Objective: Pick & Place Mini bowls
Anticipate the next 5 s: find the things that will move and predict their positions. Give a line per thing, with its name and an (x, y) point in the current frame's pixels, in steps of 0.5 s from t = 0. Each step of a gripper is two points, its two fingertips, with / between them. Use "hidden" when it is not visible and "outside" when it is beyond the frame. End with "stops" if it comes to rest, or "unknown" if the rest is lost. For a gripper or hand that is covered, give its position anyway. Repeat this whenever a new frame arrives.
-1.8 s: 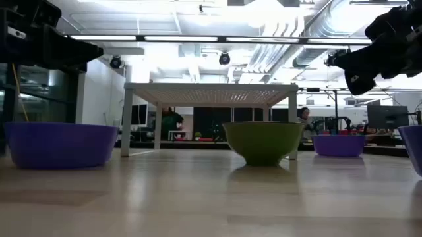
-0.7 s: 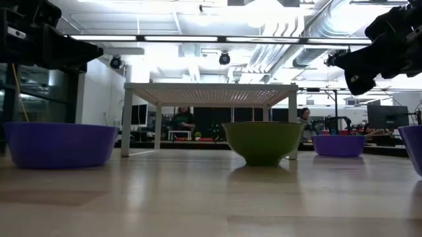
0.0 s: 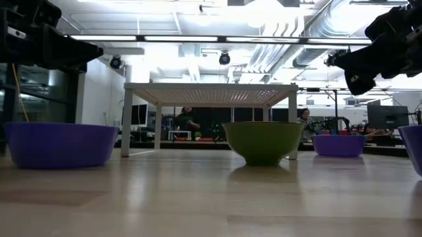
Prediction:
robot's right gripper: (336, 64)/(336, 64) (336, 64)/(336, 64) (336, 64)/(336, 64) (336, 64)/(336, 64) (336, 64)/(336, 64) (336, 64)/(336, 64) (336, 64)/(336, 64) (334, 69)/(334, 69) (327, 78)/(327, 78) (325, 83)/(325, 83) (333, 94)/(333, 95)

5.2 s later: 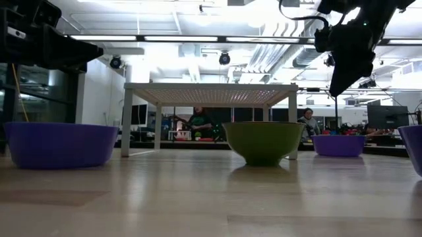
robot's right gripper: (331, 93)/(333, 96) (332, 92)/(335, 94) (328, 102)/(334, 102) (322, 112)/(332, 112) (331, 129)/(340, 127) (343, 139)/(348, 138) (343, 139)/(341, 137) (348, 138)/(346, 138) (348, 139)/(346, 138) (341, 143)/(341, 142) (340, 142)/(340, 142)

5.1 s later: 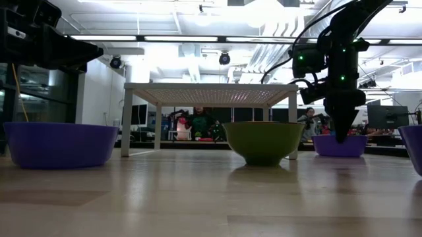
purple bowl: (339, 145) (341, 143) (343, 120) (330, 88) (302, 65) (274, 66) (260, 70) (254, 72) (252, 75) (251, 78) (249, 80)
robot's right gripper: (340, 142)/(340, 142) (341, 138)/(341, 138) (346, 113)/(346, 113) (340, 77)/(340, 77) (326, 55)/(326, 55) (288, 59)/(288, 59) (271, 63)/(271, 63) (267, 64)/(267, 64) (264, 74)/(264, 74) (263, 73)/(262, 73) (262, 68)/(258, 68)

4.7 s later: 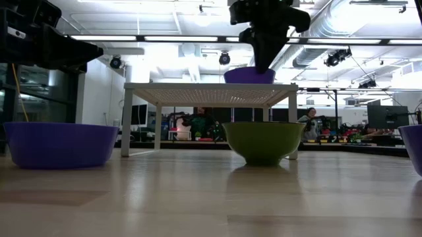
robot's right gripper: (263, 73)/(261, 73) (263, 63)/(259, 64) (291, 53)/(289, 56) (346, 50)/(344, 55) outside/(411, 81) outside outside outside outside outside outside

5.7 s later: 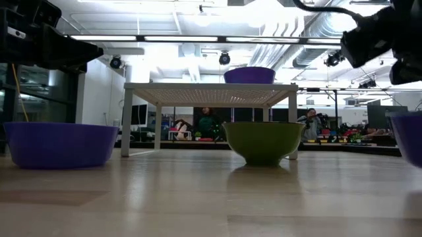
purple bowl: (415, 138) (398, 57) (333, 27) (286, 22) (256, 33) (244, 42) (245, 57) (250, 66) (252, 70) (253, 76) (253, 76)
robot's right gripper: outside (419, 60)/(419, 60) (342, 26)/(342, 26) (303, 29)/(303, 29) (273, 38)/(273, 38) (262, 46)/(263, 46) (265, 60)/(265, 60) (270, 67)/(270, 67) (272, 67)/(273, 68) (267, 66)/(273, 69) (266, 56)/(269, 58)

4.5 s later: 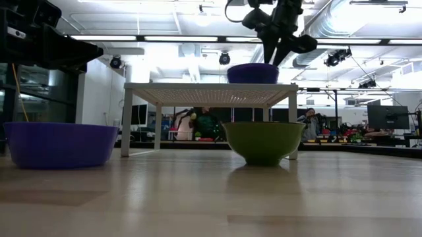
green bowl: (263, 142) (263, 142) (263, 142) (263, 142) (263, 142) (263, 142) (263, 142) (263, 142) (263, 142) (265, 142) (278, 137)
robot's right gripper: (267, 66)/(273, 69) (266, 56)/(269, 58) (274, 42)/(274, 42) (318, 62)/(317, 62) (320, 95)/(313, 97) (310, 108)/(294, 108) (295, 103)/(296, 112) (294, 113)/(310, 122) (285, 132)/(303, 140) (296, 140)/(306, 144) (320, 139)/(321, 139)

